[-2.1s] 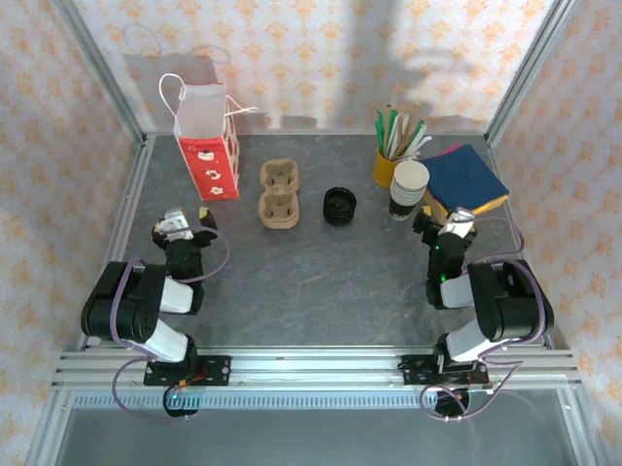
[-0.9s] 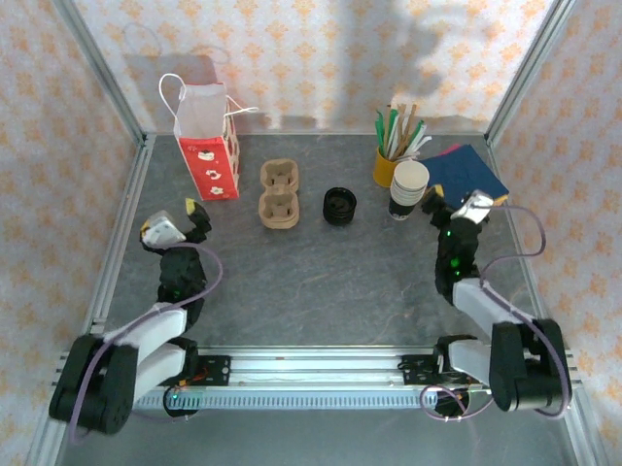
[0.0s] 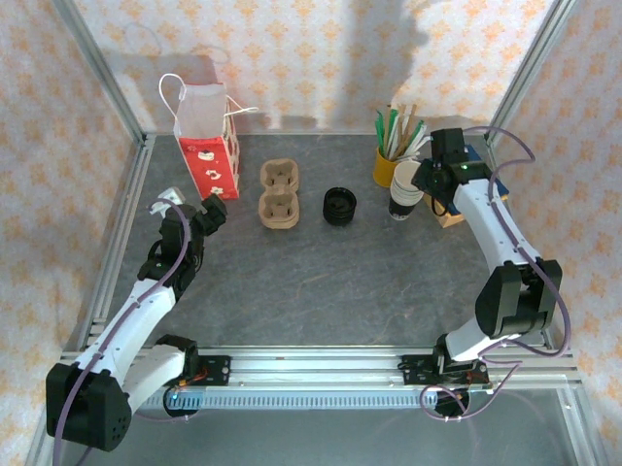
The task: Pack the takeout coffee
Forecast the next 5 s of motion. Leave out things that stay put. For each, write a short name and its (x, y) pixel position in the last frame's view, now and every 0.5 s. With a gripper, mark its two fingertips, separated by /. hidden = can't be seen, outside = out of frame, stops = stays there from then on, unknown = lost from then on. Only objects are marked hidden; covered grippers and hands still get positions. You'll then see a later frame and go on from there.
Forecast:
green paper cup: (409, 182) (409, 182) (407, 181) (403, 174) (370, 205) (346, 252) (336, 260) stops
robot's left gripper: (182, 217)/(211, 199) (184, 218)/(214, 200) (187, 218)/(217, 201) (188, 217)/(218, 200) (199, 210)/(227, 196) (249, 197)/(277, 191) (284, 184)/(310, 181) (306, 189)/(330, 188) (315, 196)/(332, 196) (321, 198)/(330, 198) (319, 199)/(327, 198)
robot's right gripper: (422, 179)/(435, 186) (423, 183)/(430, 187) (426, 181)/(426, 181) (433, 160)/(433, 160) (388, 204)/(388, 204) (363, 246)/(363, 246) (353, 254)/(353, 254) (348, 252)/(357, 252) (364, 217)/(384, 222) (373, 217)/(392, 223) (373, 219)/(393, 225)

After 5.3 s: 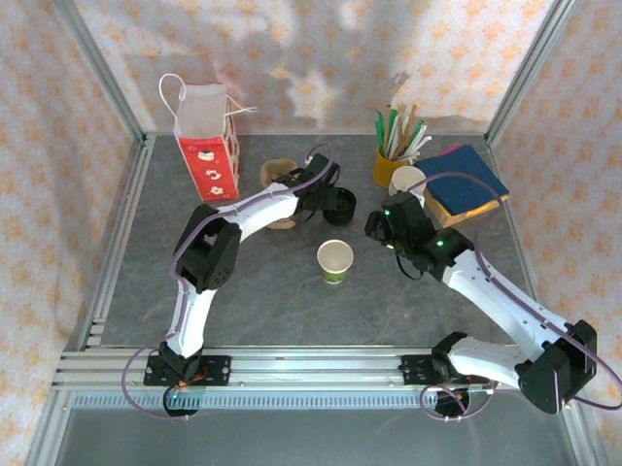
black plastic cup lid: (339, 203) (339, 203) (341, 196) (326, 176) (304, 191) (303, 202) (303, 207) (302, 210) (302, 213) (305, 214) (307, 217)
robot's left gripper: (321, 197)/(330, 197) (323, 196)/(330, 196) (327, 196)/(329, 196) (317, 169)/(318, 169) (286, 187)/(286, 187) (290, 201)/(290, 201) (291, 209)/(291, 209) (290, 209)/(291, 209) (290, 210)/(291, 210) (288, 208)/(294, 210) (284, 197)/(296, 199)
robot's right gripper: (374, 222)/(394, 228) (375, 224)/(395, 231) (377, 222)/(397, 229) (372, 199)/(395, 197) (341, 202)/(355, 181) (322, 217)/(324, 196) (315, 212)/(315, 197) (315, 216)/(313, 203) (315, 212)/(314, 209) (316, 213)/(316, 213) (322, 221)/(322, 221)

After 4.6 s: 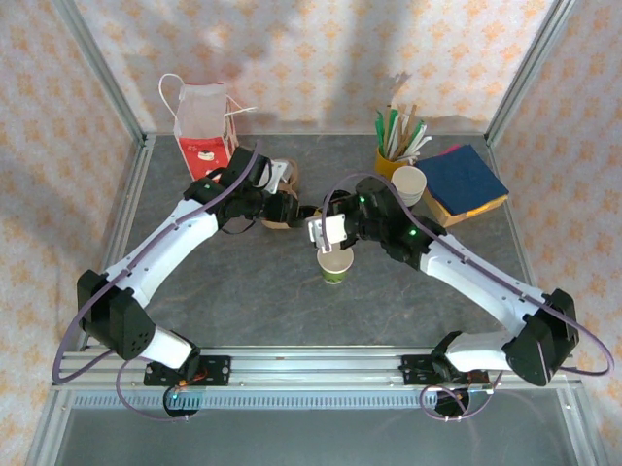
black plastic cup lid: (305, 215) (308, 217) (316, 220) (326, 231) (335, 246) (339, 253) stops
robot's left gripper: (288, 208)/(296, 209) (283, 197)/(297, 198) (278, 189)/(292, 190) (277, 193)/(291, 194) (277, 197)/(291, 197) (277, 200)/(291, 201) stops
robot's right gripper: (316, 216)/(316, 216) (325, 222)/(325, 222) (334, 224)/(334, 224) (340, 230)/(340, 230) (353, 250)/(353, 250) (353, 256)/(353, 256) (353, 257)/(355, 258) (352, 257)/(355, 260) (351, 259)/(356, 262) (349, 258)/(357, 263) (350, 261)/(360, 266)

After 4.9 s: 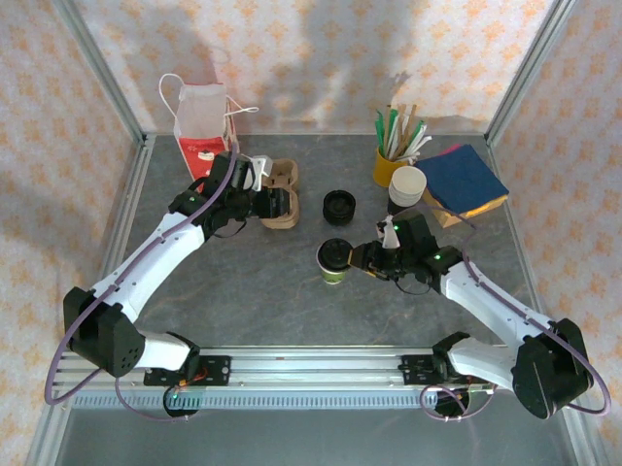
robot's left gripper: (273, 200)/(288, 200) (269, 199)/(286, 199) (262, 218)/(282, 215) (269, 222)/(289, 219) (270, 221)/(290, 218) (270, 221)/(290, 218) (271, 222)/(292, 219) (292, 240)/(316, 240) (303, 249)/(324, 250) stops
robot's right gripper: (350, 261)/(359, 266) (353, 243)/(365, 247) (356, 235)/(368, 239) (352, 239)/(364, 242) (343, 247)/(355, 250) (339, 248)/(351, 251) (338, 248)/(351, 251) (356, 238)/(374, 244) (349, 247)/(365, 252) (346, 250)/(361, 255) (346, 251)/(362, 256)

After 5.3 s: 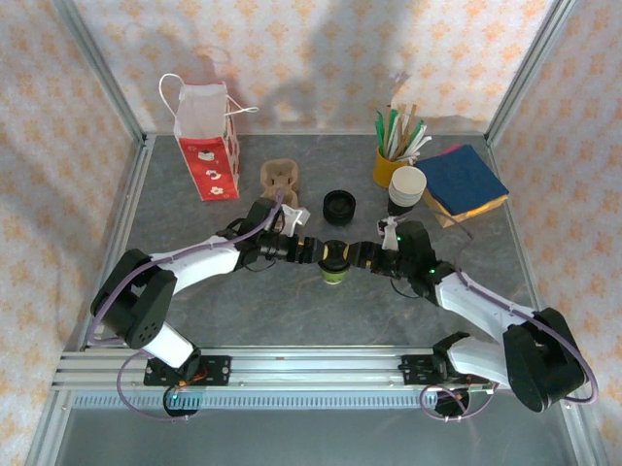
green paper cup: (334, 261) (334, 261) (332, 260) (332, 260) (332, 260) (332, 260) (331, 260) (331, 260) (331, 260) (333, 259) (356, 252)
black plastic cup lid: (334, 256) (334, 256) (332, 255) (332, 255) (332, 255) (332, 255) (331, 255) (331, 255) (331, 255) (333, 254) (356, 247)
robot's left gripper: (308, 252)/(325, 254) (309, 251)/(326, 252) (306, 248)/(324, 249) (288, 222)/(310, 222) (243, 220)/(268, 213) stops
robot's right gripper: (347, 254)/(361, 258) (347, 252)/(361, 256) (346, 246)/(362, 251) (343, 226)/(363, 234) (318, 234)/(350, 240) (320, 250)/(351, 251) (319, 256)/(350, 255) (320, 252)/(348, 253) (320, 253)/(348, 253) (321, 254)/(347, 253) (343, 242)/(369, 245)

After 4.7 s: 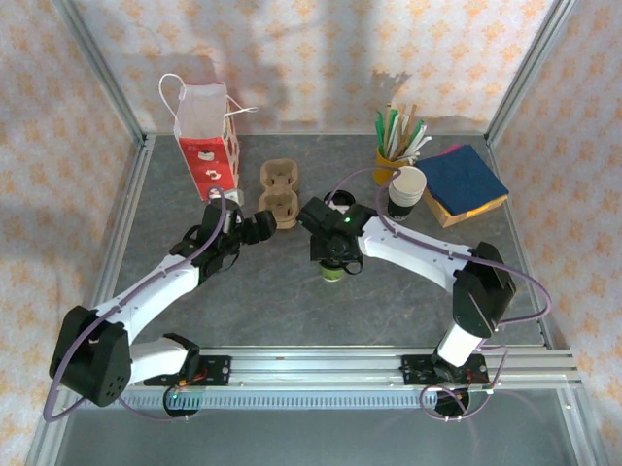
green paper cup: (333, 258) (371, 249) (408, 239) (428, 233) (436, 231) (443, 231) (444, 233) (444, 233) hidden hidden (444, 233)
black plastic cup lid: (333, 252) (371, 243) (409, 233) (430, 228) (439, 225) (445, 225) (446, 226) (446, 226) hidden hidden hidden
robot's left gripper: (243, 225)/(270, 217) (241, 223)/(268, 216) (241, 222)/(267, 215) (240, 222)/(266, 214) (241, 222)/(267, 215) (241, 222)/(267, 215) (240, 220)/(266, 213) (240, 208)/(267, 201) (241, 202)/(268, 195) (234, 207)/(259, 199) (227, 215)/(252, 207)
robot's right gripper: (322, 252)/(348, 251) (362, 236)/(388, 241) (403, 227)/(428, 236) (431, 220)/(454, 233) (434, 216)/(458, 230) (433, 216)/(462, 232) (435, 209)/(464, 224) (420, 188)/(447, 203) (355, 202)/(375, 211) (302, 214)/(321, 219) (286, 203)/(303, 207)

